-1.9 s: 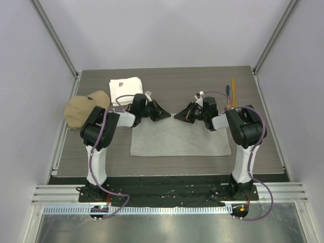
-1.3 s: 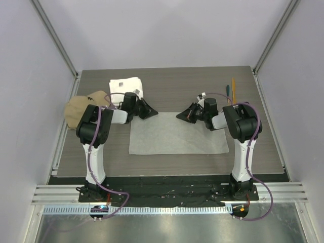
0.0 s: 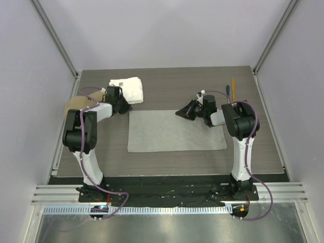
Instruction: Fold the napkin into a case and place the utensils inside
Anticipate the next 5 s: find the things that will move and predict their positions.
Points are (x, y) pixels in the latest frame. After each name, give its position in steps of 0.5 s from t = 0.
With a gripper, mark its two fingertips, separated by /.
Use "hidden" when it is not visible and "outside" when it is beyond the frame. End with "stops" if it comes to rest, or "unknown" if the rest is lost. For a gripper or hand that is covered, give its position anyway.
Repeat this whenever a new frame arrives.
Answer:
grey napkin: (176, 131) (176, 131) (174, 129) (173, 128) (171, 128) stops
robot's left gripper: (131, 108)/(131, 108) (157, 108)/(157, 108) (159, 115)/(159, 115) (158, 114)/(158, 114) (156, 114)/(156, 114) (153, 117)/(156, 115) (160, 123)/(162, 122) (145, 122)/(151, 118) (119, 128)/(127, 125) (117, 130)/(124, 129) (119, 133)/(125, 132)
robot's right gripper: (177, 113)/(177, 113) (177, 113)/(177, 113) (180, 111)/(180, 111) (199, 106)/(199, 106) (211, 104)/(211, 104) (212, 103)/(218, 107) (209, 124)/(217, 125) (206, 119)/(215, 120) (188, 117)/(196, 118) stops

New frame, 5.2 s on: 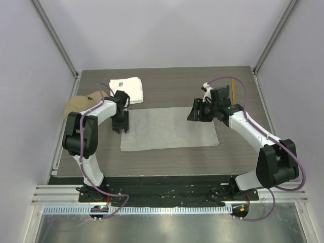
grey napkin: (169, 128) (169, 128) (167, 130) (154, 132) (156, 131) (159, 131) (161, 131) (163, 131) stops
robot's left gripper: (120, 133)/(126, 132) (124, 132)/(125, 132) (121, 134)/(121, 134) (109, 135)/(109, 135) (103, 128)/(103, 128) (135, 114)/(135, 114) (168, 121)/(169, 121) (178, 127)/(178, 127) (183, 127)/(183, 127) (185, 128)/(185, 128) (185, 128)/(186, 128)
robot's right gripper: (188, 119)/(195, 119) (188, 118)/(196, 118) (189, 123)/(196, 123) (182, 131)/(189, 131) (185, 130)/(186, 130) (183, 142)/(183, 142) (189, 138)/(189, 138) (188, 140)/(188, 140) stops

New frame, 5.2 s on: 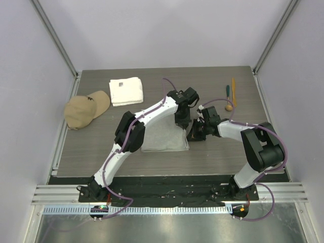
robot's left gripper: (186, 129)/(186, 129) (184, 130)/(187, 130) (169, 123)/(178, 123) (147, 146)/(147, 146) (144, 145)/(145, 145) (142, 149)/(142, 149) (139, 134)/(145, 134) (144, 121)/(145, 120) (146, 124)/(147, 124) (140, 142)/(141, 142) (138, 144)/(139, 143)
robot's right gripper: (186, 140)/(186, 140) (189, 140)/(189, 140) (193, 139)/(193, 139) (179, 142)/(179, 142) (181, 145)/(181, 145) (178, 122)/(178, 122) (184, 115)/(184, 115) (181, 115)/(182, 115) (178, 114)/(179, 114) stops

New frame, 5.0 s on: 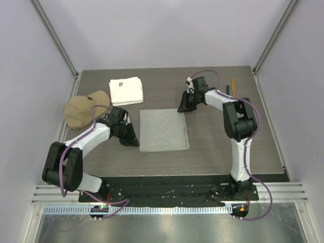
robot's left gripper: (138, 145)/(139, 144) (145, 144)/(146, 144) (144, 149)/(145, 149) (154, 107)/(154, 107) (151, 112)/(151, 111) (149, 112)/(149, 112) (149, 106)/(154, 105) (188, 144)/(191, 145) (189, 143)/(191, 144) (185, 145)/(189, 146) (187, 144)/(188, 144)
robot's right gripper: (178, 111)/(180, 112) (172, 109)/(174, 110) (179, 110)/(180, 110) (174, 104)/(178, 106) (168, 106)/(170, 107) (179, 107)/(180, 108) (191, 101)/(200, 106) (201, 127)/(211, 133) (202, 141)/(211, 146) stops

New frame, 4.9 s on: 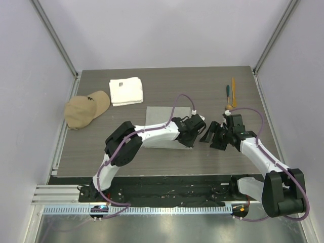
robot's left gripper: (188, 145)/(188, 145) (175, 124)/(175, 124) (181, 136)/(188, 138) (184, 140)/(188, 141) (185, 143)/(189, 145) (187, 144)/(190, 146) (188, 138)/(189, 138) (179, 130)/(180, 130) (191, 143)/(191, 143) (190, 142)/(190, 143) (187, 140)/(187, 141)
robot's right gripper: (201, 140)/(210, 145) (192, 140)/(199, 144) (196, 136)/(203, 139) (199, 142)/(205, 146) (199, 146)/(206, 149) (199, 146)/(206, 149) (198, 146)/(204, 150) (193, 137)/(200, 140) (192, 136)/(199, 140) (193, 141)/(193, 141) (192, 147)/(192, 147)

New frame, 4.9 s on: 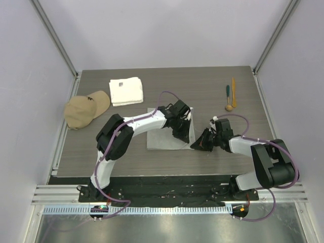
robot's left gripper: (188, 142)/(188, 142) (179, 131)/(180, 131) (159, 114)/(159, 114) (155, 112)/(155, 112) (152, 111)/(152, 112) (147, 108)/(154, 109) (146, 113)/(148, 113) (153, 134)/(153, 134) (150, 142)/(150, 142) (150, 146)/(150, 146) (152, 141)/(152, 141)
robot's right gripper: (192, 147)/(192, 147) (191, 147)/(191, 147) (191, 147)/(191, 147) (191, 147)/(191, 147) (191, 147)/(191, 147) (191, 146)/(191, 146) (188, 122)/(193, 124) (177, 111)/(178, 112) (180, 111)/(181, 112) (183, 111)/(184, 111) (183, 110)/(184, 111)

